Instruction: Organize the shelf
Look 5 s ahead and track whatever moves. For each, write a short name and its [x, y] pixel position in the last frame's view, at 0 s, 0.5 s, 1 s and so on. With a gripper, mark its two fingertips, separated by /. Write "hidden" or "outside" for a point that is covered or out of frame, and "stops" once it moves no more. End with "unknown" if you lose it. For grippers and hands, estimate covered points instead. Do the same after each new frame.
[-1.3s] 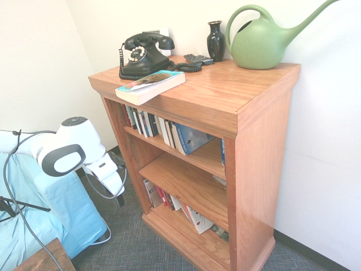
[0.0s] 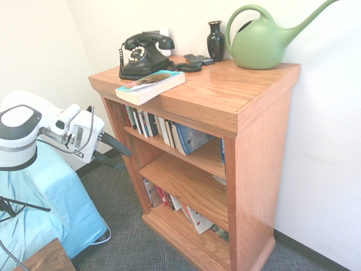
turquoise paperback book: [151, 86] [151, 86] [151, 86] [151, 86] [151, 86] [151, 86] [151, 86] [151, 85] [139, 102] [127, 119] [115, 137]
gripper: [129, 154]/[122, 165] [120, 106]/[122, 129] [116, 93]/[121, 116] [128, 86]/[132, 108] [139, 79]/[141, 100] [141, 77]/[144, 99] [142, 82]/[144, 94] [143, 86]/[143, 90] [131, 77]/[132, 81] [105, 92]/[106, 96] [108, 140]/[107, 141]

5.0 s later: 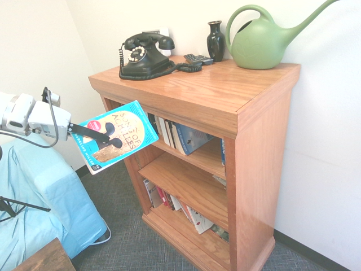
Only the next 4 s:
turquoise paperback book: [115, 137] [140, 158] [160, 165] [170, 154] [181, 152] [185, 149] [185, 143] stops
gripper: [108, 140]/[107, 141] [133, 164]/[131, 164] [155, 167]/[153, 167] [163, 153]/[161, 153] [174, 153]/[172, 153] [180, 149]/[178, 149] [180, 142]/[178, 142] [179, 138]/[177, 138] [181, 138]/[176, 138]

